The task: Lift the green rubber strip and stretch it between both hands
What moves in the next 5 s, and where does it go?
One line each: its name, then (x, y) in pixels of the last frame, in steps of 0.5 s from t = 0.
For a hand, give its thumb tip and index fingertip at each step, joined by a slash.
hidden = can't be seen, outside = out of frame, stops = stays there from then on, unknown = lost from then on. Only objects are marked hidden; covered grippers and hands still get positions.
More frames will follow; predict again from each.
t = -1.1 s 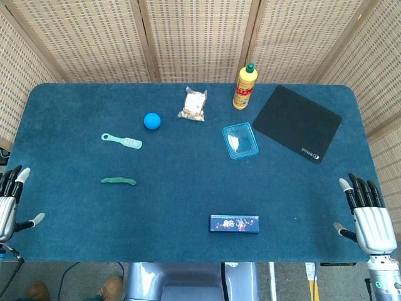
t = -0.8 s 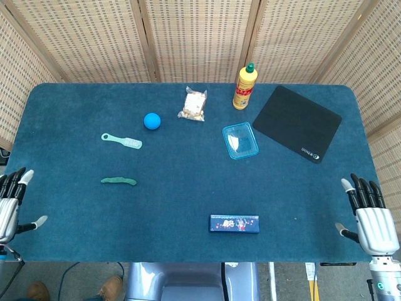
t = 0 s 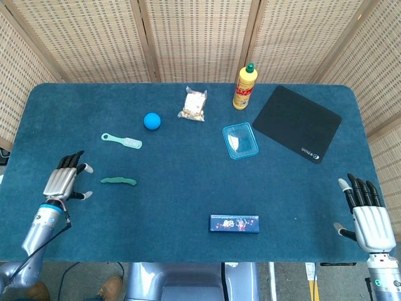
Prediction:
green rubber strip: (119, 181) (119, 181) (119, 181) (119, 181) (122, 180) (141, 180) (187, 181) (220, 185) (239, 187) stops
left robot hand: (91, 193)/(92, 171) (104, 184)/(105, 172) (108, 184)/(109, 176) (109, 184)/(110, 177) (113, 184)/(112, 178) (131, 184)/(130, 178) (175, 186)/(175, 180) (207, 189)/(207, 183) (226, 193)/(226, 186) stops
right robot hand: (334, 223)/(339, 179) (335, 223)/(340, 179) (336, 223)/(341, 178) (336, 223)/(341, 178) (336, 223)/(341, 178) (330, 220)/(333, 177) (308, 206)/(305, 170) (274, 197)/(265, 170) (246, 193)/(236, 174) (245, 190)/(240, 177) (246, 189)/(241, 179)

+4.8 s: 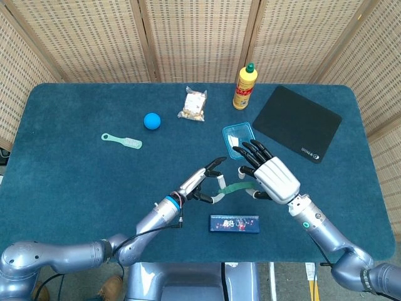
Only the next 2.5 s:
green rubber strip: (237, 186) (236, 186) (236, 186) (229, 176) (211, 162) (296, 172)
left robot hand: (223, 194)/(224, 188) (224, 194)/(224, 188) (223, 193)/(223, 188) (206, 181)/(206, 176) (157, 160)/(157, 156) (90, 142)/(88, 137)
right robot hand: (246, 189)/(241, 177) (244, 188)/(241, 182) (246, 186)/(242, 181) (254, 176)/(251, 172) (269, 168)/(265, 164) (292, 162)/(288, 157)

